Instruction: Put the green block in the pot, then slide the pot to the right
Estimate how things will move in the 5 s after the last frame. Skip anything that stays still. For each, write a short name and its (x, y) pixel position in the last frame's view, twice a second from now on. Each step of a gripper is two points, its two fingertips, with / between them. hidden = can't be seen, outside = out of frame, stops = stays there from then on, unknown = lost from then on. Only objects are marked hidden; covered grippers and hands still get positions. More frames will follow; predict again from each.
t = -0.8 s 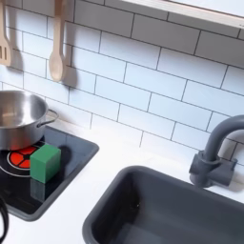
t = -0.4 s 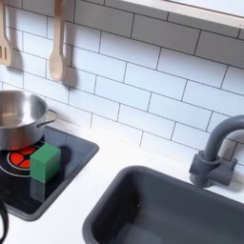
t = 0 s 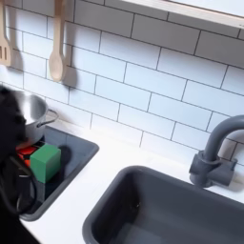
black robot gripper: outside outside (0, 185)/(39, 201) (0, 155)/(37, 171) (7, 141)/(45, 157) (15, 138)/(53, 154) (26, 146)/(63, 161) (31, 148)/(68, 163) (33, 152)/(69, 167) (25, 159)/(60, 174) (20, 165)/(55, 180)

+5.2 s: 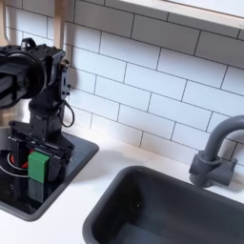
green block: (42, 165) (41, 165) (41, 164) (32, 144) (18, 119) (13, 110) (8, 101) (3, 101) (1, 123) (1, 125) (5, 132)
steel pot: (14, 120) (14, 120) (14, 120) (14, 120) (14, 120) (14, 120) (14, 120) (14, 120) (14, 120) (14, 120) (17, 125)
black robot gripper: (18, 167)/(53, 181) (25, 172)/(50, 182) (27, 174)/(50, 182) (19, 153)/(43, 161) (8, 129)/(31, 135) (5, 118)/(25, 125) (2, 108)/(19, 114) (0, 99)/(16, 107) (0, 104)/(20, 116) (0, 120)/(24, 131) (1, 132)/(26, 144)

